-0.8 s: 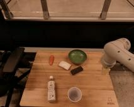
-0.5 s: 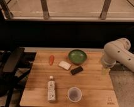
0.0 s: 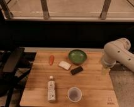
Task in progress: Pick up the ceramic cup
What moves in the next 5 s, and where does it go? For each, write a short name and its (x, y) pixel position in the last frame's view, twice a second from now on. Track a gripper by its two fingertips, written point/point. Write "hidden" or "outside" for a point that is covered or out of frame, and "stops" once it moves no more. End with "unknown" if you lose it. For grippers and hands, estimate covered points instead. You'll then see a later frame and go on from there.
robot's right gripper: (103, 75)/(100, 63) (103, 75)/(100, 63) (103, 75)/(100, 63) (100, 77)/(96, 65) (93, 81)/(89, 69) (89, 84)/(84, 71) (86, 86)/(80, 74) (84, 88)/(77, 76) (83, 88)/(75, 76) (77, 90)/(69, 78) (78, 91)/(69, 80)

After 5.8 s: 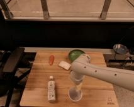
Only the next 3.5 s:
white translucent cup: (75, 95) (76, 94) (77, 94) (77, 93) (77, 93) (77, 92) (76, 89) (75, 86)
robot's right gripper: (77, 91)/(69, 80) (77, 91)/(69, 80) (77, 91)/(69, 80) (76, 93)/(68, 82) (75, 95)/(68, 85) (74, 93)/(69, 86) (71, 86)/(70, 84) (71, 82)/(70, 80)

